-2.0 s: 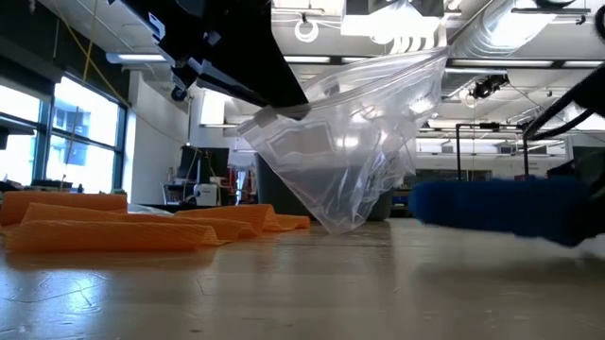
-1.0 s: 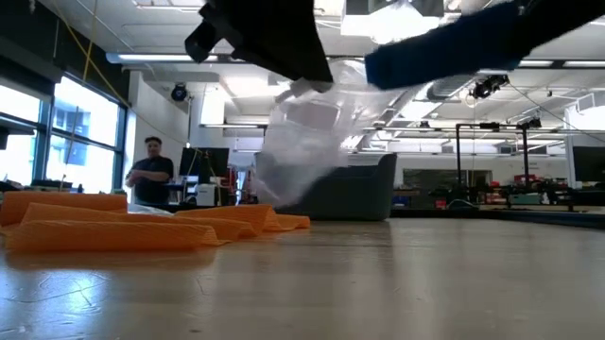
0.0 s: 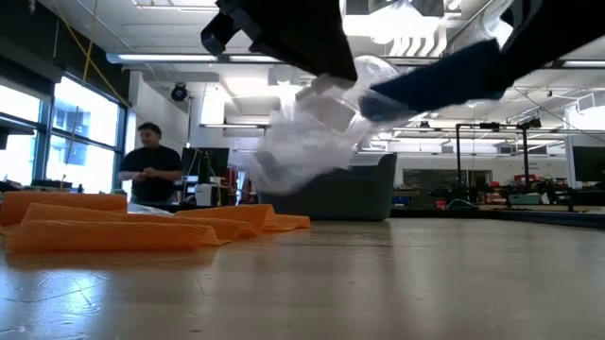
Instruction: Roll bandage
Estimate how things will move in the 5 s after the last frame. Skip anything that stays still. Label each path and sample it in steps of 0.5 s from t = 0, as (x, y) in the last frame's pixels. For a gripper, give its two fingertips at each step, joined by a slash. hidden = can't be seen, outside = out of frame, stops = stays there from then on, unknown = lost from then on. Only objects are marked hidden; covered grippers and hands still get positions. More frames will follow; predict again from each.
clear zip bag: (323, 127) (334, 105) (344, 96) (373, 126) (414, 133) (430, 134) (442, 119) (447, 94) (469, 91) (474, 98) (479, 105)
blue bandage roll: (433, 83) (392, 68) (366, 77) (379, 135) (400, 167) (413, 167) (419, 158) (432, 118) (458, 114) (461, 130) (463, 147)
robot's left gripper: (351, 79)/(351, 79) (367, 61)/(367, 61) (400, 29)/(400, 29) (383, 53)/(383, 53) (396, 73)/(396, 73) (414, 60)/(425, 53) outside outside outside outside outside
robot's right gripper: (485, 88)/(484, 88) (460, 86)/(459, 87) (413, 70)/(413, 72) (437, 40)/(428, 62) (527, 1)/(478, 20) (447, 89)/(446, 89) (467, 37)/(467, 37) outside outside outside outside

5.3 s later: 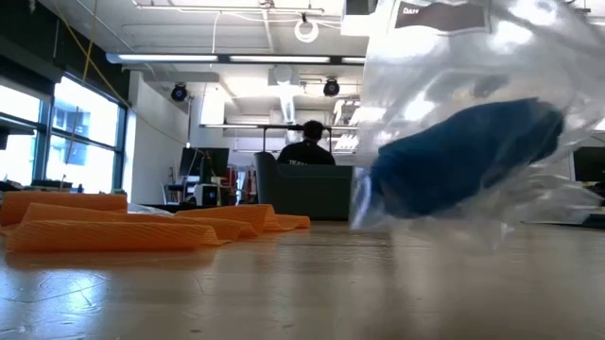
clear zip bag: (482, 109) (477, 115) (352, 83) (449, 93) (435, 99) (425, 99) (370, 74) (348, 114) (354, 167) (357, 181) (357, 181)
blue bandage roll: (465, 157) (459, 164) (340, 89) (437, 110) (423, 126) (412, 129) (355, 94) (337, 127) (352, 171) (359, 179) (359, 179)
robot's left gripper: outside outside outside outside outside outside (252, 0)/outside (190, 6)/(190, 6) (194, 17)/(194, 17) (127, 37)/(128, 37) (45, 81)/(51, 77)
robot's right gripper: outside outside (497, 85)/(495, 85) (522, 94)/(516, 94) outside (460, 19)/(436, 31) (381, 47)/(381, 47) (348, 98)/(348, 98) (358, 138)/(363, 139) (371, 119)/(382, 116) (373, 83)/(358, 89)

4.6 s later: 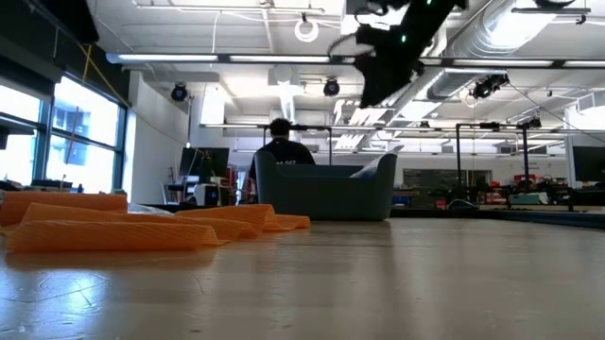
orange bandage: (142, 224) (142, 224) (142, 224) (143, 223) (144, 223) (145, 224) (144, 223) (145, 223) (146, 223) (158, 224) (199, 231)
robot's left gripper: (102, 40)/(102, 40) (18, 115)/(28, 108) outside outside (28, 192)/(54, 181) (29, 212)/(54, 200) (59, 211)/(81, 202) (83, 206)/(101, 192) (79, 208)/(96, 193) (88, 200)/(104, 184) (107, 189)/(122, 166)
robot's right gripper: (361, 106)/(371, 103) (382, 65)/(362, 76) (369, 48)/(356, 68) (371, 51)/(358, 72) (370, 50)/(358, 73) (370, 52)/(358, 74) (372, 59)/(361, 80) (372, 62)/(360, 84) (205, 113)/(214, 128) (153, 258)/(163, 255) (229, 240)/(229, 239)

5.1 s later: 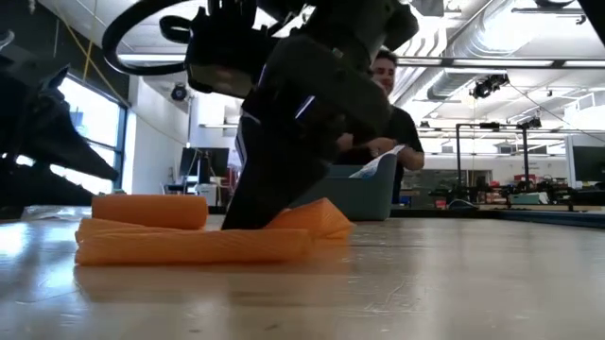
orange bandage: (208, 233) (210, 233) (209, 234) (208, 236) (206, 235) (200, 233) (192, 234) (191, 234) (191, 234) (191, 234) (197, 229)
robot's left gripper: (104, 198)/(118, 176) (82, 204)/(95, 182) (96, 164)/(105, 134) (88, 165)/(101, 129) (83, 190)/(99, 149) (115, 199)/(129, 164) (54, 214)/(68, 188) (74, 177)/(82, 155) (69, 200)/(79, 176) (105, 220)/(116, 197) (148, 200)/(157, 176)
robot's right gripper: (233, 241)/(233, 241) (232, 239)/(232, 239) (231, 237)/(231, 237) (264, 139)/(254, 157) (245, 211)/(248, 220) (238, 217)/(240, 228) (232, 210)/(235, 222) (237, 216)/(239, 227) stops

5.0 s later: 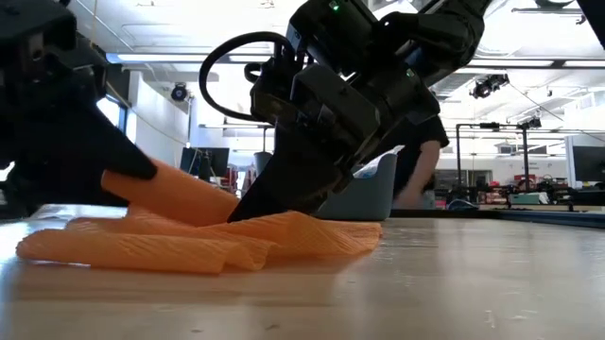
orange bandage: (197, 229) (199, 232) (175, 229) (209, 217) (252, 205) (333, 192) (402, 182) (425, 187) (416, 146) (406, 127) (388, 249)
robot's left gripper: (148, 200)/(157, 176) (144, 215)/(147, 196) (58, 231)/(51, 216) (96, 180)/(99, 161) (126, 174)/(138, 158) (128, 207)/(146, 196) (126, 220)/(145, 212) (130, 219)/(150, 210) (146, 190)/(165, 172) (145, 193)/(163, 177) (143, 199)/(162, 184)
robot's right gripper: (236, 217)/(239, 227) (236, 217)/(239, 227) (237, 218)/(239, 228) (244, 226)/(252, 226) (283, 247)/(280, 244) (339, 164)/(339, 164) (499, 130)/(498, 130) outside outside (529, 23)/(529, 23) (581, 42)/(510, 72)

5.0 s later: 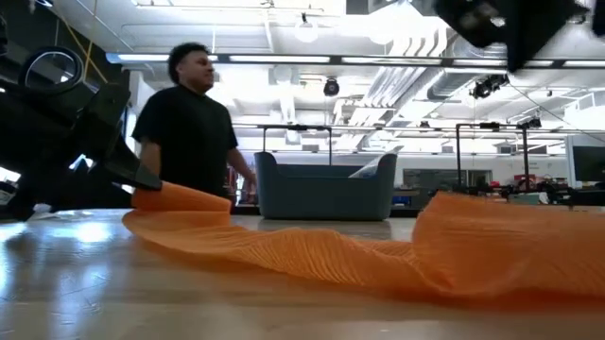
orange bandage: (388, 249) (388, 247) (388, 249) (389, 249) (391, 249) (394, 249) (397, 249) (378, 240) (326, 213) (327, 216) (342, 221)
robot's left gripper: (143, 199)/(162, 184) (148, 127)/(160, 104) (124, 160)/(134, 136) (127, 212)/(149, 190) (137, 205)/(160, 185) (151, 210)/(174, 193) (170, 219)/(193, 204) (192, 167)/(194, 166) (194, 94)/(195, 93) (194, 101)/(195, 100) (194, 101)/(195, 100)
robot's right gripper: (581, 42)/(510, 72) (322, 75)/(317, 88) (329, 154)/(324, 165) (290, 168)/(293, 177) (295, 170)/(296, 179) (297, 170)/(297, 181) (297, 171)/(297, 181) (329, 184)/(323, 194) (395, 147)/(382, 168) (430, 206)/(417, 222) (476, 215)/(474, 215)

